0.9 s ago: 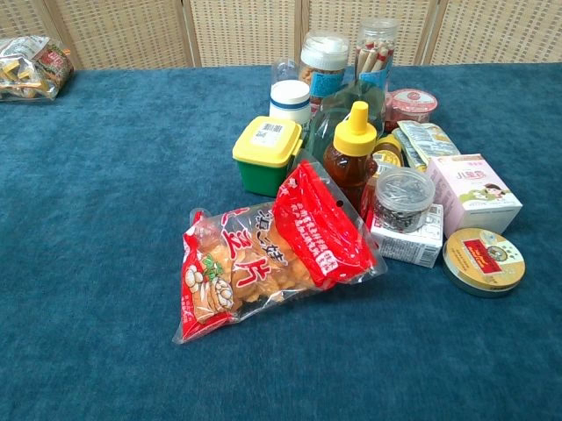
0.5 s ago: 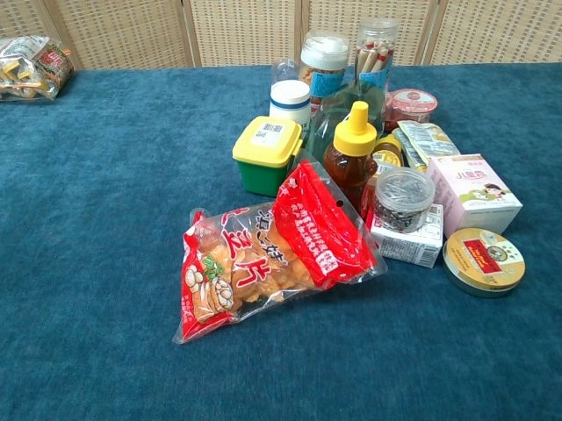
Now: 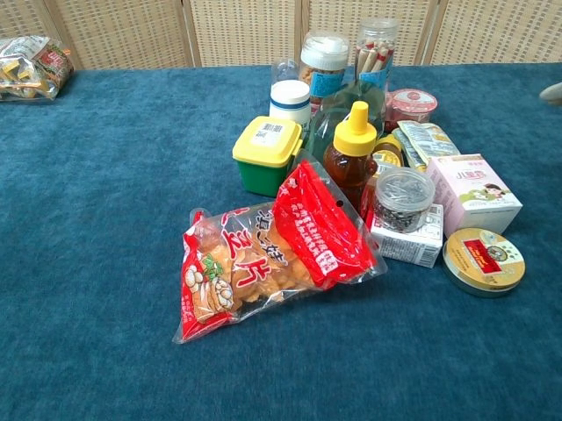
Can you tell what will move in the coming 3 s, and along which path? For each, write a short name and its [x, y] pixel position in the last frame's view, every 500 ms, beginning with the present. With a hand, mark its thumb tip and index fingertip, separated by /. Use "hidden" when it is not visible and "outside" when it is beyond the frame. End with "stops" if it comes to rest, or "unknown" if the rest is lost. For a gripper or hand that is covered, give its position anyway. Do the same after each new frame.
pink carton box: [472, 196] [472, 196] [472, 196] [470, 196] [483, 186] [515, 130] [540, 48]
round yellow tin: [484, 262] [484, 262] [484, 262] [506, 255] [514, 272] stops
robot hand: [560, 180]/[541, 95] [503, 202]/[466, 118] [481, 218]/[441, 139] [486, 227]/[439, 148] [504, 217]/[466, 141] [532, 185]/[494, 105] outside

